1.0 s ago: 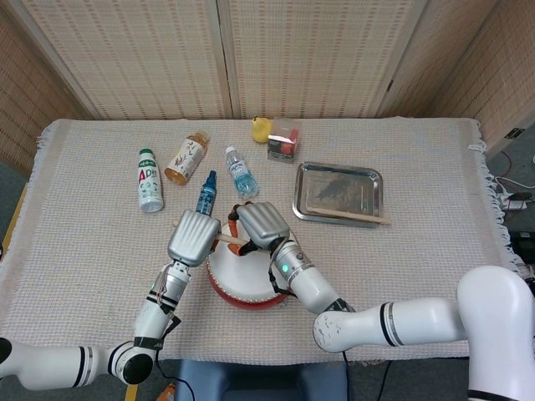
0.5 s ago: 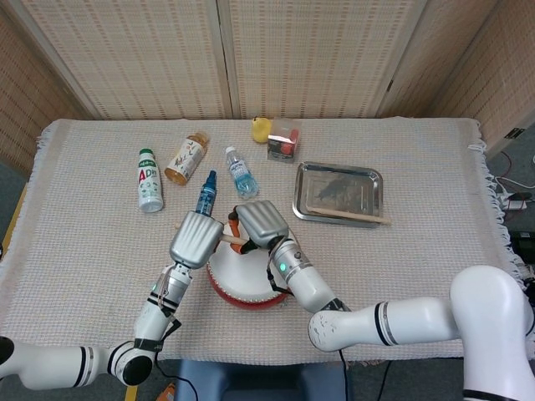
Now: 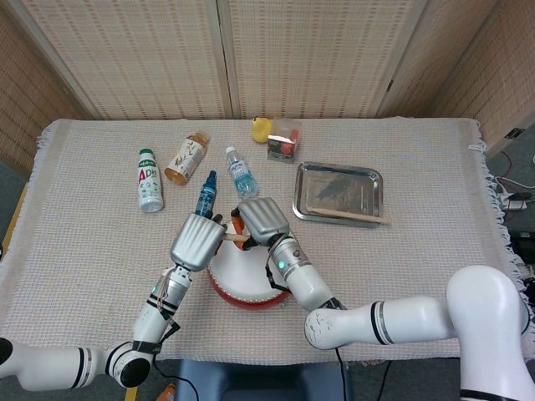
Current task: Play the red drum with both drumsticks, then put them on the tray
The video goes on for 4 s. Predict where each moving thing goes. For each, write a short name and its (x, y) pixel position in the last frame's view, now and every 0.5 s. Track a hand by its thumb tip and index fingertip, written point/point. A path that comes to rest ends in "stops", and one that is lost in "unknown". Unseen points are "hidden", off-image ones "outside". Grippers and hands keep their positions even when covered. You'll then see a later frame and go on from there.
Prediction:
wooden drumstick: (226, 236) (230, 234) (236, 233) (262, 224) (311, 205) (345, 196) stops
left hand: (216, 246)/(224, 225) (212, 244)/(222, 203) (203, 242)/(218, 190) (182, 233)/(194, 185) (157, 224)/(162, 178) (138, 224)/(140, 178) (131, 223)/(131, 177) (128, 221)/(128, 175) (125, 221)/(122, 175)
right hand: (236, 242)/(240, 234) (241, 240)/(245, 231) (247, 238)/(251, 229) (273, 229)/(278, 221) (318, 212)/(323, 203) (348, 203)/(353, 194) (352, 204)/(356, 196) (350, 208)/(349, 170) (349, 203)/(347, 158)

